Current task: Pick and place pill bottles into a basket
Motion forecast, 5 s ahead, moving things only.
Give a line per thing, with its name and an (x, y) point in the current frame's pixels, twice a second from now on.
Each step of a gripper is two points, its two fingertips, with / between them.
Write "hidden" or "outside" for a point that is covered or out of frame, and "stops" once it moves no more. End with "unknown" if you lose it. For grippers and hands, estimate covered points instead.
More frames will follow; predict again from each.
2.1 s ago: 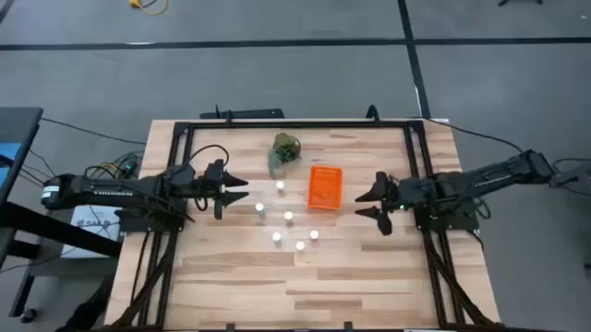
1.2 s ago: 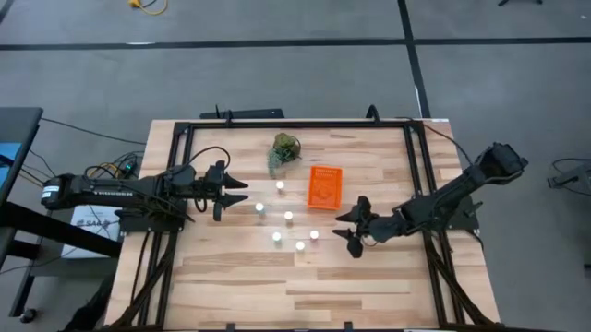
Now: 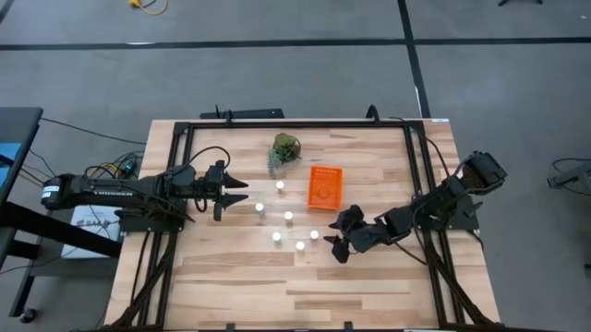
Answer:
robot's right gripper: (324, 237)/(329, 226) (326, 244)/(327, 231) (322, 241)/(323, 228) (319, 242)/(321, 228) (319, 240)/(320, 227) (315, 235)/(317, 222) (311, 238)/(313, 225) (308, 243)/(309, 229) (310, 242)/(311, 229) (311, 239)/(312, 226) (312, 236)/(313, 228)

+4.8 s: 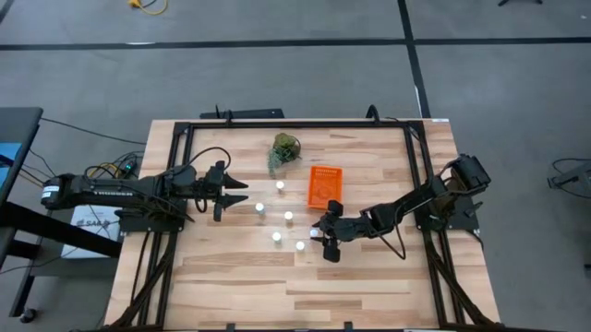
pink pill bottle with white cap: (314, 235) (314, 235) (313, 235) (312, 229) (312, 215) (316, 198) (322, 187) (320, 193) (318, 199) stops
robot's right gripper: (311, 238)/(313, 227) (312, 236)/(312, 229) (310, 237)/(310, 230) (310, 233)/(310, 225) (309, 226)/(309, 219) (315, 197)/(316, 190) (321, 186)/(324, 180) (317, 195)/(319, 189) (315, 201)/(318, 193) stops

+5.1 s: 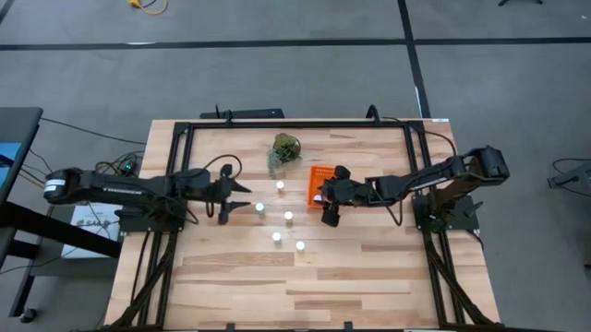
robot's left gripper: (252, 193)/(252, 203) (257, 198)/(256, 208) (259, 202)/(257, 212) (259, 201)/(257, 212) (260, 197)/(259, 211) (259, 198)/(258, 212) (259, 198)/(258, 212) (260, 198)/(259, 211) (264, 200)/(262, 213) (267, 201)/(266, 214) (267, 203)/(266, 213)

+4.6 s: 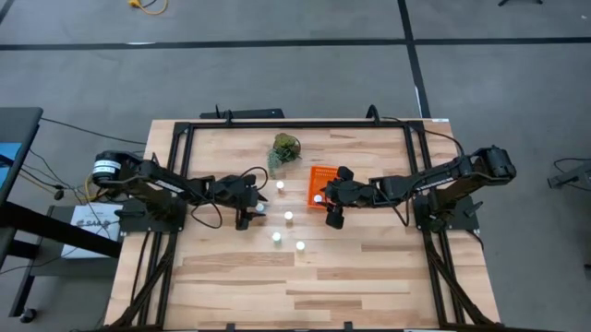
blue pill bottle with white cap: (260, 210) (260, 210) (260, 210) (261, 209) (264, 209) (267, 208) (274, 200) (280, 192) (283, 190) stops
robot's left gripper: (268, 202)/(266, 215) (267, 203)/(266, 213) (268, 205)/(267, 212) (268, 206)/(267, 212) (271, 208)/(269, 213) (274, 206)/(273, 212) (281, 199)/(280, 205) (291, 190)/(289, 196) (293, 185)/(292, 192) stops
robot's right gripper: (318, 202)/(321, 191) (318, 202)/(321, 192) (318, 202)/(321, 192) (318, 202)/(321, 192) (318, 202)/(321, 192) (318, 202)/(321, 192) (315, 201)/(318, 191) (307, 198)/(310, 186) (303, 199)/(307, 186) (303, 199)/(307, 185) (297, 200)/(302, 185)

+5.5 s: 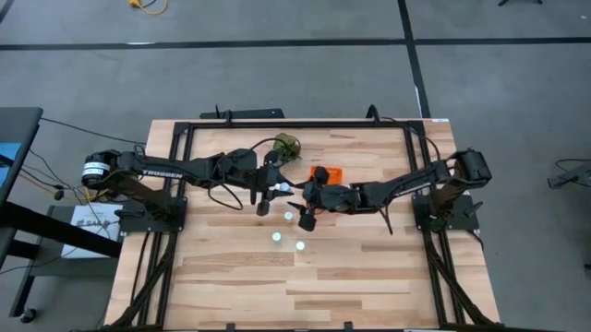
blue pill bottle with white cap: (284, 189) (284, 189) (284, 189) (284, 188) (285, 188) (286, 184) (295, 173) (307, 165) (315, 165) (319, 170) (319, 171)
robot's left gripper: (294, 187)/(294, 193) (294, 187)/(294, 193) (295, 186)/(294, 193) (295, 186)/(294, 193) (296, 185)/(295, 195) (299, 177)/(297, 189) (288, 170)/(286, 182) (278, 169)/(277, 180) stops
robot's right gripper: (288, 202)/(293, 187) (286, 196)/(292, 182) (285, 193)/(288, 183) (285, 191)/(287, 185) (285, 192)/(287, 186) (287, 188)/(289, 182) (298, 177)/(300, 171) (311, 170)/(314, 165) (317, 173)/(320, 169) (318, 178)/(321, 174) (316, 180)/(319, 176)

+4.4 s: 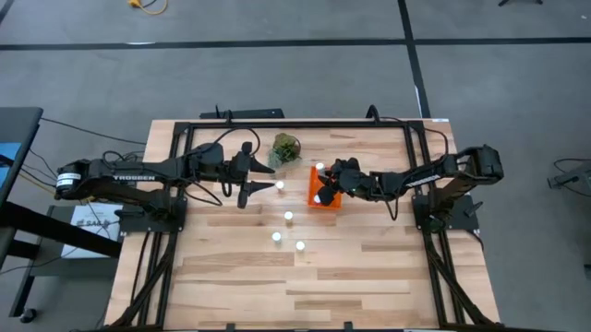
robot's left gripper: (275, 173)/(275, 184) (275, 173)/(275, 184) (275, 173)/(275, 184) (275, 173)/(275, 184) (275, 173)/(275, 184) (275, 173)/(275, 184) (275, 173)/(275, 184) (274, 167)/(274, 179) (248, 173)/(248, 184) (244, 206)/(241, 216) (242, 214)/(237, 225)
robot's right gripper: (318, 176)/(322, 173) (316, 179)/(320, 176) (316, 181)/(319, 177) (316, 179)/(320, 176) (316, 179)/(319, 176) (315, 180)/(320, 175) (315, 182)/(320, 176) (315, 195)/(318, 186) (314, 234)/(315, 225) (308, 251)/(310, 238) (311, 254)/(313, 241)

